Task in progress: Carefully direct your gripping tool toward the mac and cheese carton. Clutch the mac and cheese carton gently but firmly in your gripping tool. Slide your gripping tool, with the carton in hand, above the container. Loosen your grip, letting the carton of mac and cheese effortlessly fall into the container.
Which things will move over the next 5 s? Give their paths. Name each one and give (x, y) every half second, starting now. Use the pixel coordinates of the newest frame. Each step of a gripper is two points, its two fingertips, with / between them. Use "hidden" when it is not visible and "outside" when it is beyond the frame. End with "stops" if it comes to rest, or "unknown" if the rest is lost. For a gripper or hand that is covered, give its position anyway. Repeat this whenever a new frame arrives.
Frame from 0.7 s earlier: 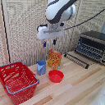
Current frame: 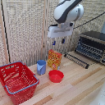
orange and yellow mac and cheese carton: (55, 60) (55, 60) (55, 60) (55, 60) (55, 60) (56, 60) (57, 56) (56, 46) (48, 35) (38, 32) (26, 37)
gripper: (64, 43)/(56, 44) (64, 47)/(56, 48) (60, 50)/(52, 52) (60, 54)/(53, 56) (60, 56)/(54, 58) (59, 56)/(55, 57) (58, 53)/(56, 54) (58, 42)/(56, 42) (49, 31)/(46, 31) (38, 27)/(35, 27) (26, 30)/(22, 30)

